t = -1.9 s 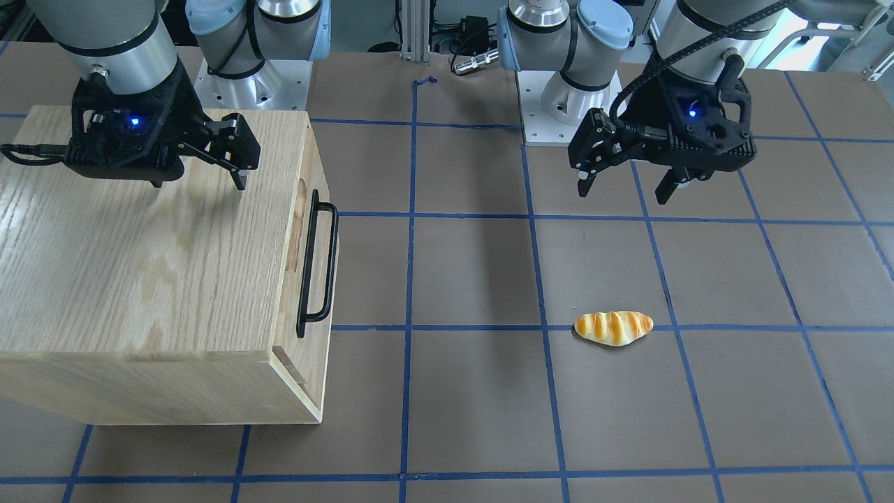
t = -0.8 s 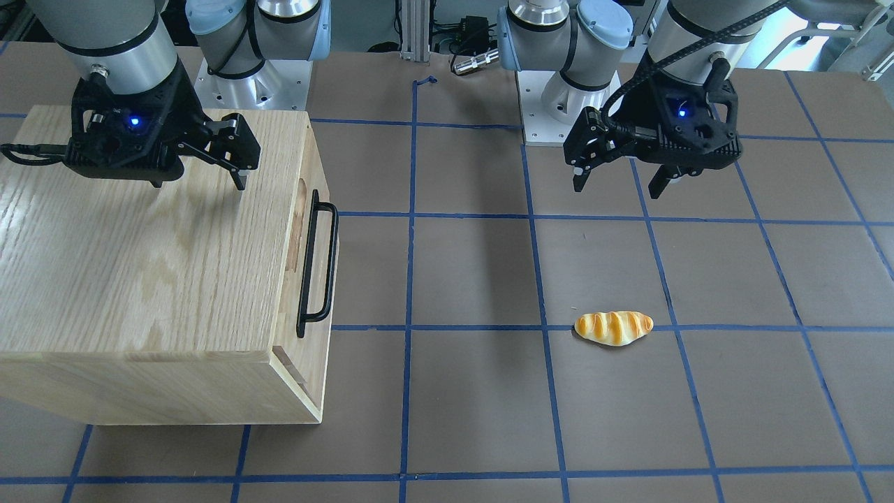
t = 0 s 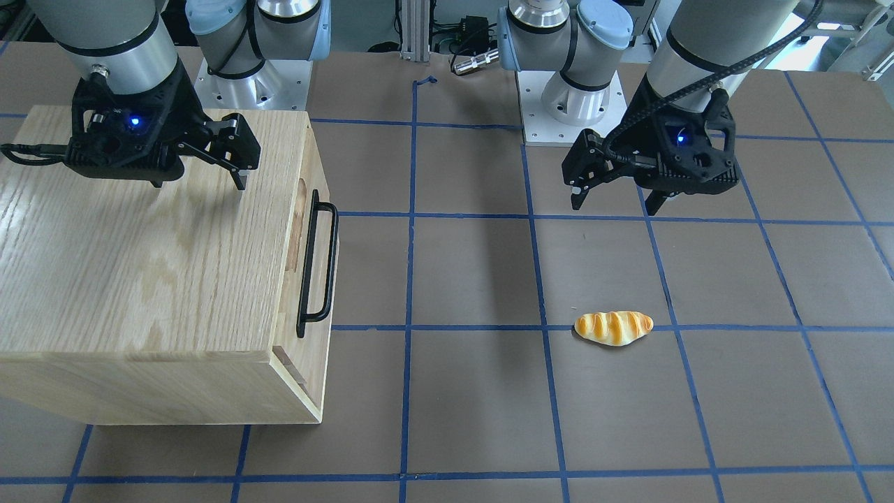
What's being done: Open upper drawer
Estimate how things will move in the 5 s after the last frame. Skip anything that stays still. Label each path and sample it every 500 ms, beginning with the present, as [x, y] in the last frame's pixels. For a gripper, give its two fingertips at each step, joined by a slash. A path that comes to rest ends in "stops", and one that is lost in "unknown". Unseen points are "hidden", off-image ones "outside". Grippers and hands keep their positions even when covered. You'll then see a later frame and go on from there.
wooden drawer with black handle: [200, 256] [200, 256] [200, 256] [200, 256] [200, 256] [202, 256] [205, 256] [208, 256] [229, 256] [257, 256] [282, 256]
robot's left gripper: [644, 209]/[577, 205] [574, 247]/[509, 244] [447, 263]/[383, 252] [397, 264]/[334, 251] [386, 263]/[324, 250] [381, 269]/[320, 255] [383, 273]/[322, 259] [394, 278]/[333, 263] [413, 283]/[352, 268] [442, 287]/[383, 273] [469, 284]/[410, 271]

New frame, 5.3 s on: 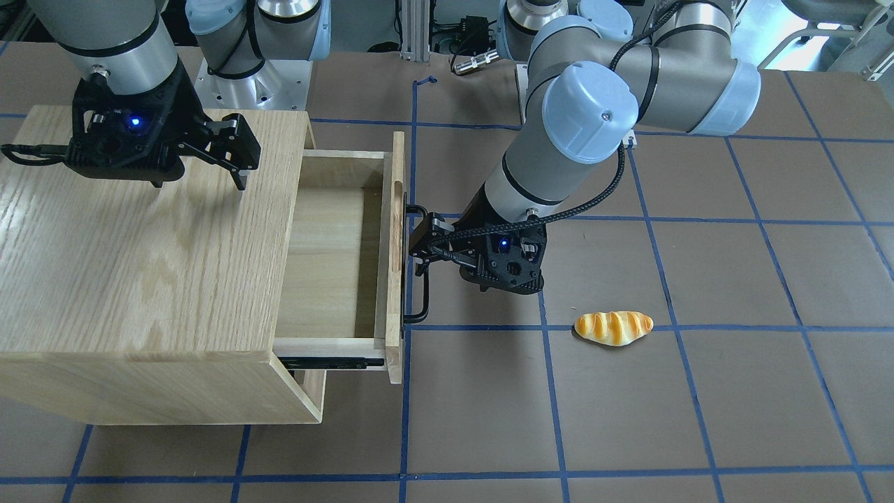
wooden drawer with black handle: [293, 256] [315, 256] [338, 256] [357, 256] [371, 256] [380, 256] stops
robot's left gripper: [480, 285]/[421, 271] [499, 280]/[441, 267] [526, 273]/[469, 261] [541, 271]/[483, 261] [556, 269]/[499, 261] [582, 247]/[523, 240] [659, 200]/[593, 194] [684, 161]/[613, 158] stops

